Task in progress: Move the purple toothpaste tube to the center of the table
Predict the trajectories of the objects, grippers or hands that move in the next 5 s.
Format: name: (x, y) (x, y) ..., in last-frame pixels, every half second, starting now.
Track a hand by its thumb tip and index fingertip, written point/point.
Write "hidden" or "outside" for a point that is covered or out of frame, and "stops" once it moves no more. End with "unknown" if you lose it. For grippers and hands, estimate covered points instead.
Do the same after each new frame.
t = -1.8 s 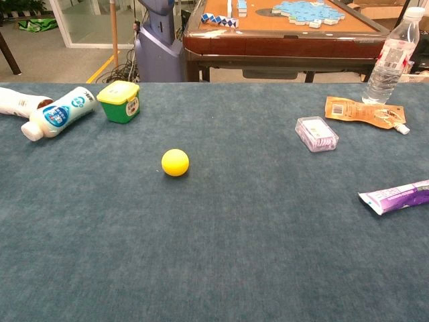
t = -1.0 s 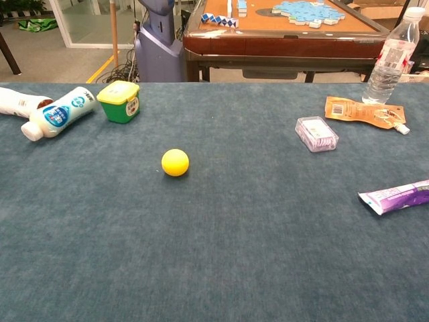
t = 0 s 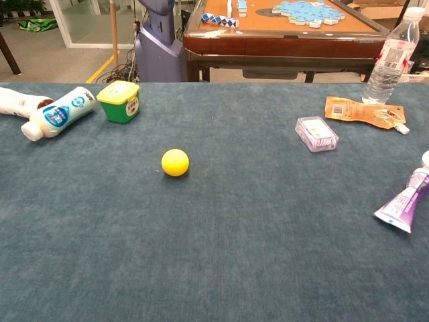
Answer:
purple toothpaste tube: (409, 198) (403, 194) (404, 195) (406, 195) (417, 191) (420, 189) (420, 189) (416, 185) (412, 191) (410, 195) (410, 195)
right robot hand: outside (398, 180)/(371, 141) (391, 209)/(356, 166) (400, 230)/(358, 185) (424, 229)/(390, 187) outside outside (421, 199)/(389, 151) (426, 193)/(396, 147) (427, 194)/(399, 154) (420, 202)/(399, 174)

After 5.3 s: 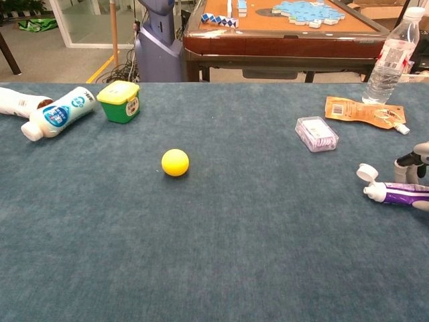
purple toothpaste tube: (410, 195) (412, 194) (405, 180) (375, 151) (319, 132) (267, 135) (241, 144) (234, 143) (233, 135) (227, 125) (224, 113)
right robot hand: (414, 204)/(400, 184) (411, 204)/(403, 184) (401, 188)/(393, 167) (367, 160)/(356, 138) (309, 141)/(294, 121) (261, 144)/(246, 125) (236, 154)/(221, 134) (227, 152)/(213, 132) (227, 145)/(214, 125) (220, 134)/(210, 117) (217, 121)/(209, 103)
left robot hand: outside outside outside outside (25, 139)/(84, 76) (80, 156)/(147, 100) (114, 169)/(183, 118) (119, 177)/(185, 127) (103, 177)/(166, 125) (105, 178)/(167, 123) (105, 177)/(164, 127)

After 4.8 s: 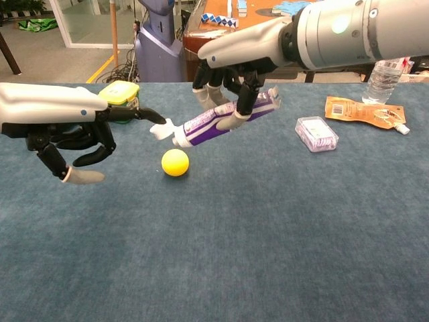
purple toothpaste tube: (225, 118) (221, 105) (237, 98) (232, 105) (191, 114) (134, 109) (99, 102) (89, 102) (87, 104) (95, 108) (150, 144)
right robot hand: (217, 127)/(209, 109) (216, 111)/(208, 93) (232, 104)/(226, 84) (228, 111)/(226, 89) (189, 122)/(192, 98) (132, 118)/(139, 96) (95, 110)/(106, 89) (85, 110)/(96, 90) (81, 111)/(93, 92) (88, 114)/(99, 95) (143, 149)/(147, 128)
left robot hand: (104, 177)/(165, 122) (106, 177)/(162, 135) (72, 132)/(119, 77) (23, 82)/(75, 29) (0, 32)/(49, 5) (2, 5)/(56, 0) (5, 0)/(68, 0) (13, 0)/(86, 0) (23, 0)/(103, 0) (21, 0)/(101, 0) (4, 0)/(82, 0)

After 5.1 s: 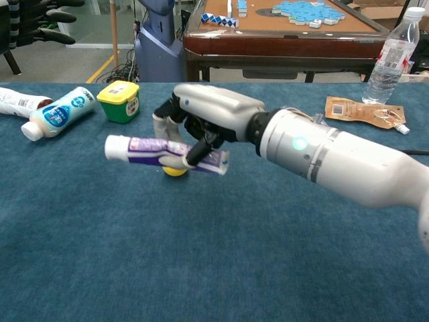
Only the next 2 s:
purple toothpaste tube: (166, 154) (176, 197) (166, 223) stops
right robot hand: (160, 160)/(162, 138) (184, 175)/(161, 146) (265, 129)/(242, 99) (358, 94)/(347, 83) outside
left robot hand: (0, 0)/(77, 0) (0, 0)/(69, 0) (0, 0)/(59, 0) outside outside

